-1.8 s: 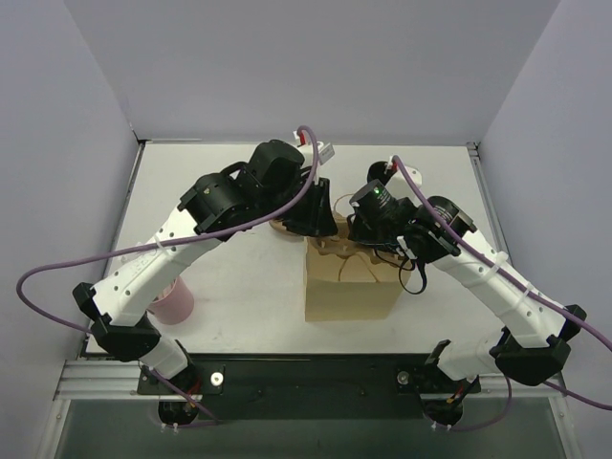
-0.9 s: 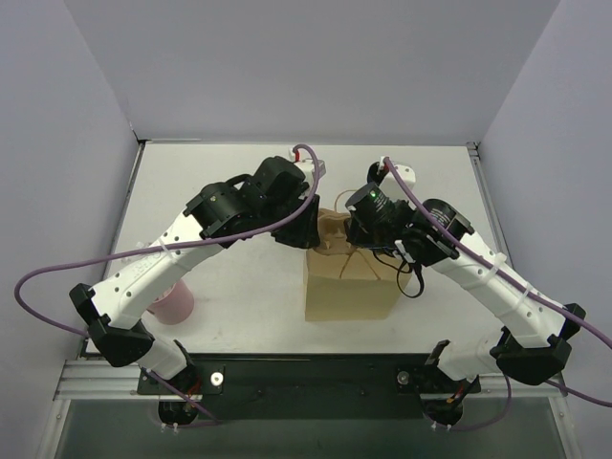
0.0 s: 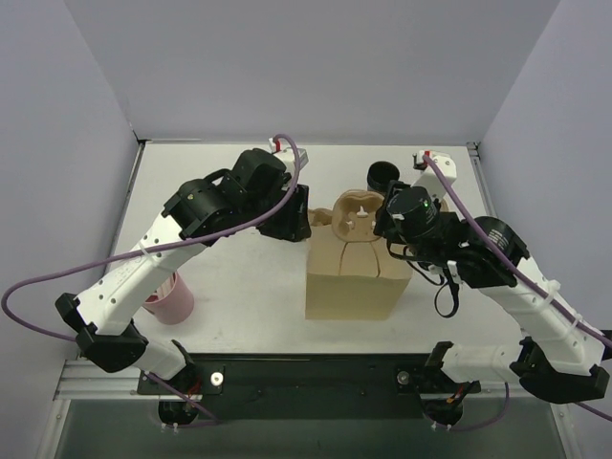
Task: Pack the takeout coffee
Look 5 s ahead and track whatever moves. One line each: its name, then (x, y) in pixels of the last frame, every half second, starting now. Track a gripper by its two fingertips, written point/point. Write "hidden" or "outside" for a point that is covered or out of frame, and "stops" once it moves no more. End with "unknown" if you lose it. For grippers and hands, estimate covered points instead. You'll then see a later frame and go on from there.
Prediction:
brown paper bag: (354, 271) (354, 271) (354, 271) (354, 271) (354, 271) (346, 273) (343, 275) (340, 279) (342, 284) stops
brown pulp cup carrier: (387, 216) (403, 216) (418, 214) (414, 215) (391, 232) (374, 241) (367, 243) (362, 242) (357, 242) (350, 249) (345, 259)
left gripper: (310, 235)/(306, 241) (312, 239)/(307, 245) (313, 241)/(309, 246) (312, 241)/(307, 247) (310, 241)/(306, 247) (308, 246)/(303, 251) (306, 245)/(301, 251) (302, 244)/(298, 250) (299, 243)/(294, 249) stops
right gripper: (382, 218)/(380, 231) (394, 219)/(392, 233) (406, 217)/(403, 232) (403, 218)/(400, 232) (384, 230)/(382, 243) (369, 237)/(366, 251) (360, 239)/(357, 253) (352, 239)/(349, 253) (347, 239)/(344, 253) (344, 244)/(341, 259) (343, 253)/(340, 267)

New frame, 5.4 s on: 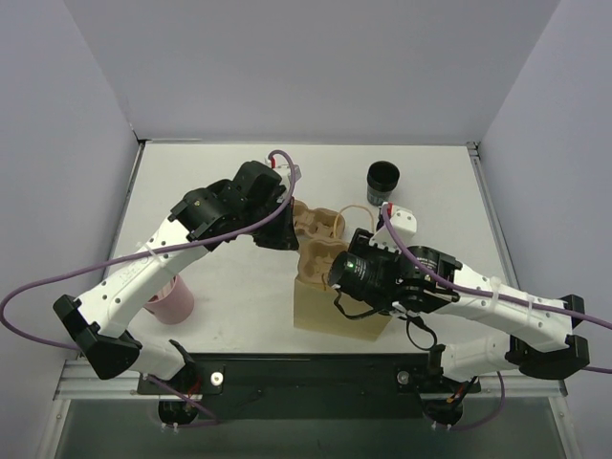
brown paper bag: (345, 285) (345, 285) (345, 285) (345, 285) (346, 285) (345, 284) (343, 283) (341, 282) (337, 283) (334, 284) (332, 284)
brown pulp cup carrier: (345, 266) (345, 266) (345, 266) (345, 266) (345, 266) (344, 266) (342, 267) (340, 269) (335, 272) (331, 273) (328, 274)
left gripper: (299, 246)/(295, 251) (299, 246)/(295, 251) (299, 247)/(295, 251) (299, 247)/(295, 251) (299, 247)/(295, 251) (297, 244)/(292, 249) (295, 241)/(289, 247) (293, 239)/(286, 245) (289, 245)/(282, 252) stops
right gripper: (347, 258)/(343, 273) (348, 259)/(345, 274) (351, 260)/(347, 274) (352, 260)/(348, 274) (353, 260)/(349, 274) (349, 261)/(345, 275) (345, 261)/(341, 276) (342, 262)/(338, 277) (338, 264)/(334, 279) stops

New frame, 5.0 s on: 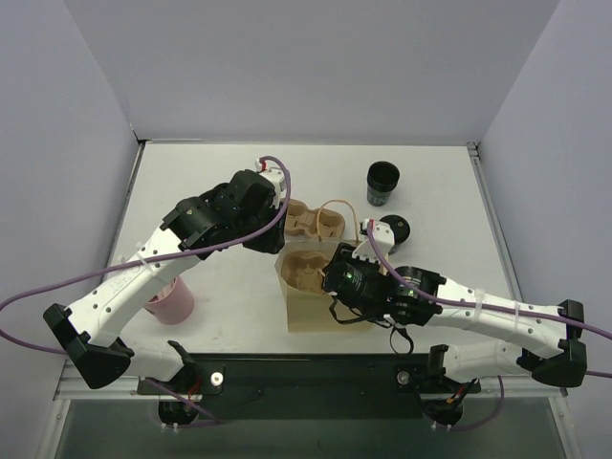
brown paper bag: (332, 284) (333, 285) (334, 286) (335, 287) (335, 287) (331, 284) (324, 276) (320, 274) (322, 273) (320, 264) (317, 255)
brown pulp cup carrier: (328, 273) (329, 282) (330, 290) (334, 298) (334, 298) (332, 295) (327, 288) (323, 286) (321, 283) (321, 277) (320, 269)
left gripper: (285, 247)/(278, 253) (284, 246)/(277, 253) (284, 245)/(277, 252) (287, 242)/(280, 249) (288, 259)/(281, 265) (288, 263)/(281, 268) (281, 261)/(274, 266) (278, 264)/(272, 269) (283, 254)/(274, 257) (283, 243)/(275, 247) (282, 233)/(275, 237)
right gripper: (336, 266)/(332, 280) (332, 268)/(329, 283) (331, 267)/(327, 282) (338, 250)/(334, 266) (373, 243)/(373, 258) (378, 255)/(381, 264) (374, 252)/(379, 259) (368, 247)/(372, 253) (368, 240)/(375, 246) (367, 238)/(373, 244) (365, 236)/(370, 242)

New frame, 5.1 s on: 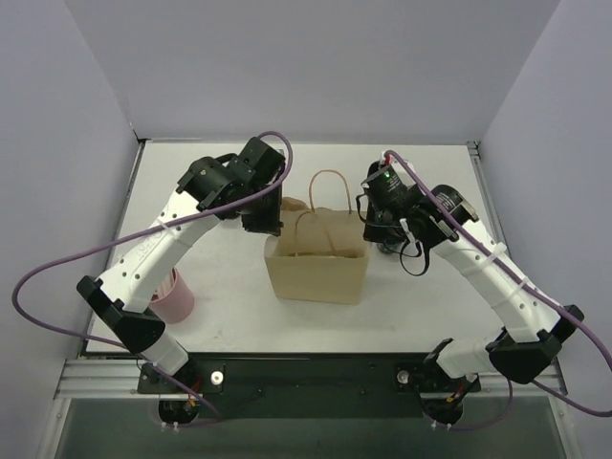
brown paper bag: (317, 254) (320, 261) (322, 259) (322, 259) (322, 259) (322, 259) (322, 259) (319, 264) (316, 268) (313, 272) (313, 277)
left gripper: (282, 231)/(275, 236) (283, 236)/(275, 241) (288, 230)/(279, 233) (287, 234)/(280, 238) (301, 209)/(291, 213) (291, 216)/(282, 220) (282, 224)/(274, 228) (277, 235)/(271, 239) (272, 247)/(268, 251) (267, 259)/(265, 262) (266, 266)/(264, 270)
right gripper: (365, 236)/(370, 242) (363, 238)/(370, 244) (363, 223)/(375, 227) (369, 218)/(385, 226) (371, 220)/(389, 229) (372, 220)/(390, 229) (373, 221)/(392, 229) (379, 219)/(399, 227) (384, 218)/(406, 225) (389, 215)/(413, 222) (386, 215)/(413, 218)

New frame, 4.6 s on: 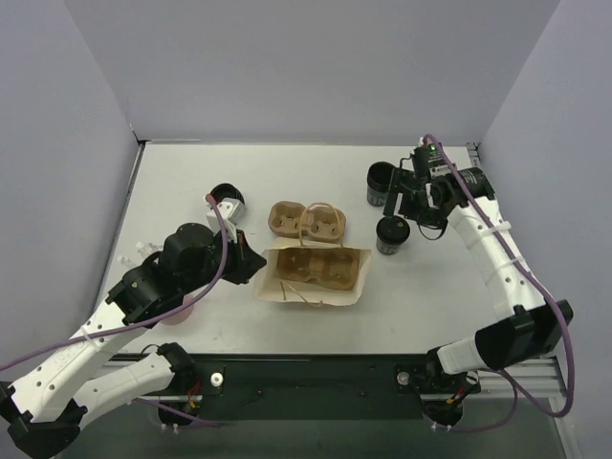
brown pulp cup carrier: (318, 267) (315, 272) (314, 273) (315, 274) (317, 274) (317, 275) (317, 275) (315, 275) (312, 276) stops
right gripper: (386, 213)/(411, 220) (386, 215)/(414, 217) (384, 218)/(412, 218) (381, 220)/(409, 221) (378, 221)/(408, 221) (380, 221)/(410, 217) (381, 225)/(411, 222) stops

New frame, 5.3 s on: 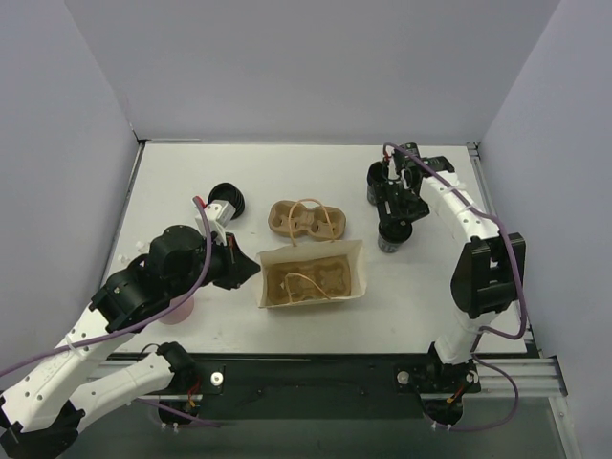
brown paper bag: (312, 273) (316, 272) (310, 274) (318, 262) (321, 264) (325, 267) (326, 268) (327, 267) (328, 265) (328, 262) (328, 259)
brown pulp cup carrier: (308, 280) (309, 277) (313, 268) (312, 266) hidden hidden hidden hidden hidden hidden hidden
black lidded coffee cup: (393, 232) (394, 201) (363, 191) (335, 226) hidden hidden hidden hidden hidden hidden hidden
left gripper: (261, 266)/(259, 270) (263, 257)/(261, 261) (268, 247)/(266, 250) (269, 246)/(267, 250) (273, 248)/(271, 252) (276, 250)/(274, 254) (278, 253)/(276, 257) (280, 256)/(278, 260) (282, 259)/(280, 263) stops
right gripper: (381, 228)/(411, 226) (382, 199)/(414, 201) (373, 172)/(378, 212) (350, 208)/(352, 253) (335, 224)/(336, 264) (320, 241)/(321, 276) (314, 249)/(322, 275) (315, 249)/(337, 263) (315, 249)/(352, 252) (316, 247)/(356, 246) (317, 244)/(356, 243)

